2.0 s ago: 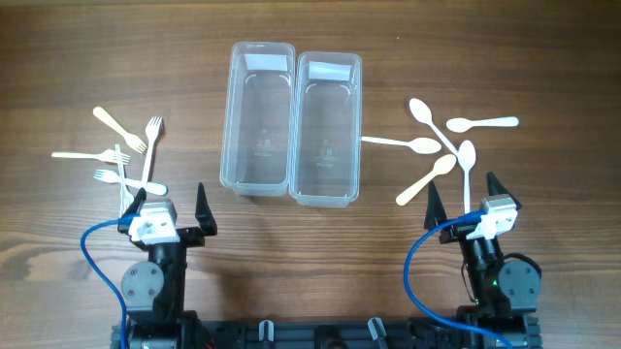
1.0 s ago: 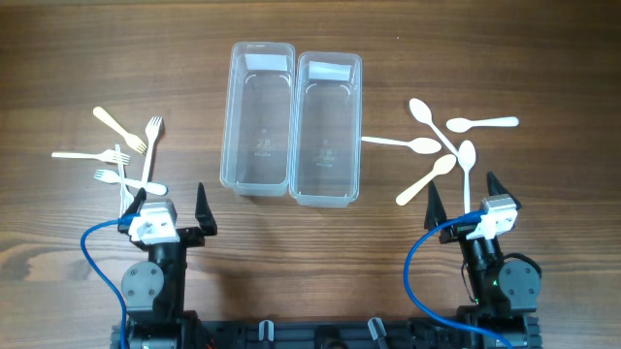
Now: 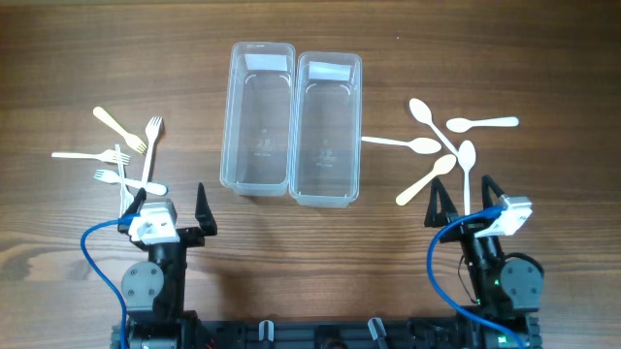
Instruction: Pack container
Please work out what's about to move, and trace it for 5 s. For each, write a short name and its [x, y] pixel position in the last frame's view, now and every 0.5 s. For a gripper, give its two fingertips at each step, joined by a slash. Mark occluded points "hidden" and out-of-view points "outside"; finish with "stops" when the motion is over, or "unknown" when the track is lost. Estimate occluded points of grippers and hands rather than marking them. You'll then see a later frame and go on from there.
yellow plastic spoon: [428, 178] [428, 178] [428, 178] [428, 181] [431, 191] [409, 151] [330, 138] [312, 151] stops
right gripper: [435, 177]/[485, 175] [439, 144]/[446, 106] [420, 153]/[441, 137] [424, 163]/[448, 184] [429, 176]/[444, 187] [404, 154]/[412, 157] [341, 146]/[346, 135] [380, 151]/[372, 98] [377, 154]/[363, 113] [391, 156]/[381, 116] [396, 167]/[387, 124]

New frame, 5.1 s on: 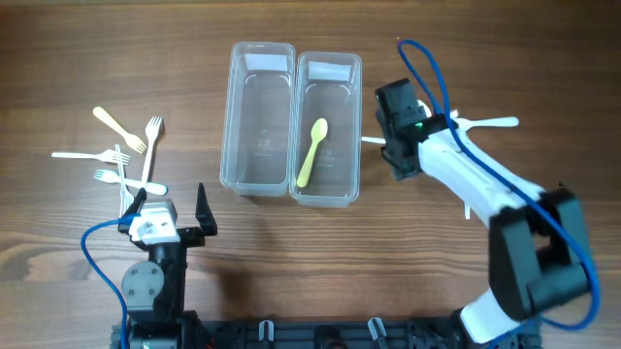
white plastic spoon: [404, 143] [404, 143] [404, 143] [404, 145] [401, 115] [375, 86] [324, 138] stops
white plastic spoon: [467, 176] [467, 176] [467, 176] [467, 176] [467, 176] [467, 176] [467, 176] [467, 176] [467, 176] [467, 176] [443, 170]
white plastic spoon: [433, 126] hidden [433, 126] [433, 126] [433, 126] [433, 126] hidden [433, 126] [433, 126] [433, 126] [423, 115]
right gripper: [397, 170]/[388, 126] [390, 132]/[404, 102] [401, 163]/[417, 126] [404, 160]/[413, 138] [401, 128]/[405, 118] [373, 95]/[374, 81] [318, 109]/[318, 89] [434, 127]/[433, 99] [473, 155]/[473, 126] [458, 173]/[479, 168] [438, 167]/[448, 168]

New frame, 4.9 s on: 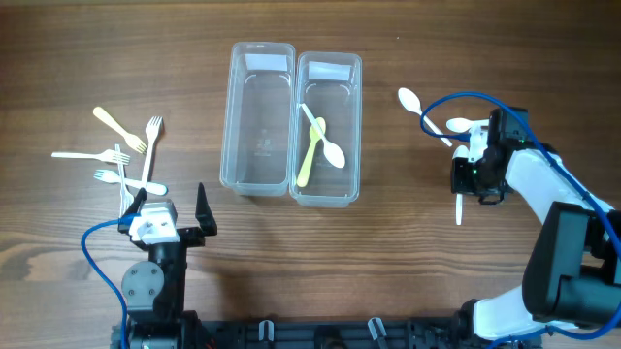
white plastic spoon: [460, 182] [375, 121] [329, 117] [327, 139] [325, 162] stops
white plastic spoon: [423, 115] hidden hidden hidden [423, 115] [411, 76] [385, 57] [323, 109] stops
right gripper: [455, 177]/[465, 177] [372, 125]/[380, 128] [343, 111]/[357, 115] [382, 118]/[397, 112] [421, 126]/[437, 109] [411, 95]/[420, 82] [388, 77]/[389, 64] [367, 100]/[362, 71] [522, 83]/[545, 46] [496, 122]/[503, 80] [480, 142]/[478, 104]

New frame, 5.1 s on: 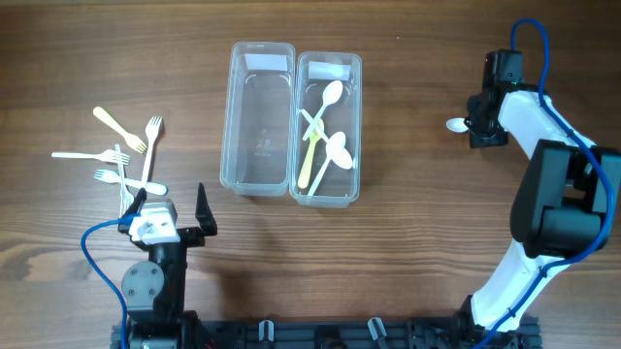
wide-handled white spoon: [481, 123] [484, 139] [473, 137] [456, 99] [389, 124] [332, 145] stops
right gripper: [479, 141]/[477, 106] [478, 146]/[477, 135] [475, 142]/[470, 132] [455, 107]/[449, 97] [398, 113]/[394, 91] [371, 117]/[370, 85] [445, 114]/[451, 82] [450, 108]/[463, 73] [479, 141]/[512, 122] [526, 211]/[587, 229] [518, 227]/[574, 230]

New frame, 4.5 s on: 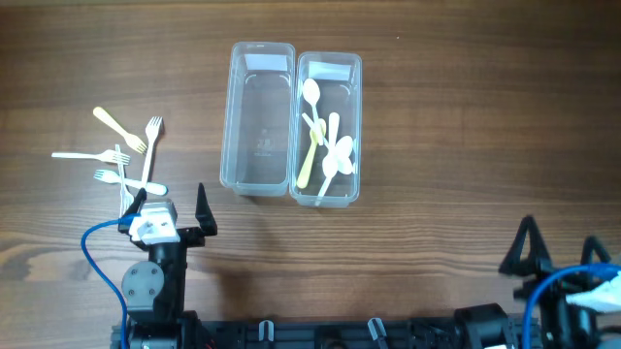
white plastic fork: [150, 149] [150, 149] [150, 149] [150, 149] [150, 149] [150, 149] [150, 149] [150, 149] [163, 148] [204, 119] [263, 125]
left gripper: [143, 188]/[201, 183] [143, 188]/[201, 183] [143, 188]/[201, 183] [145, 173]/[203, 168] [150, 135]/[208, 131] [144, 121]/[199, 117] [135, 124]/[183, 119] [140, 126]/[177, 121] [155, 128]/[164, 127] [199, 105]/[207, 105] [233, 100]/[261, 100]
right gripper: [529, 216]/[592, 237] [518, 228]/[573, 229] [506, 240]/[554, 222] [500, 247]/[542, 218] stops

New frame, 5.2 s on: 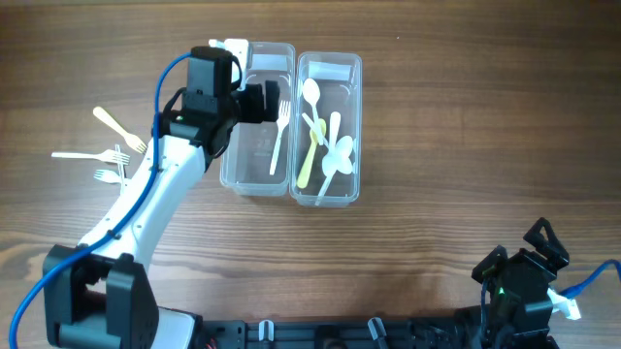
translucent white fork: [123, 182] hidden hidden [125, 181] [127, 180] [127, 180] [127, 180] [129, 151] [232, 116] [260, 154] [260, 154]
white plastic fork: [93, 156] [93, 156] [93, 156] [93, 156] [93, 156] [93, 156] [93, 156] [24, 200] [7, 210] stops
left gripper: [233, 101]/[275, 101] [163, 160]/[200, 147] [123, 193]/[156, 173] [125, 189]/[154, 172] [120, 188]/[146, 173] [116, 192]/[141, 176] [124, 194]/[138, 185] [133, 175]/[141, 169] [224, 140]/[231, 142] [219, 131]/[251, 131] [60, 179]/[105, 165]

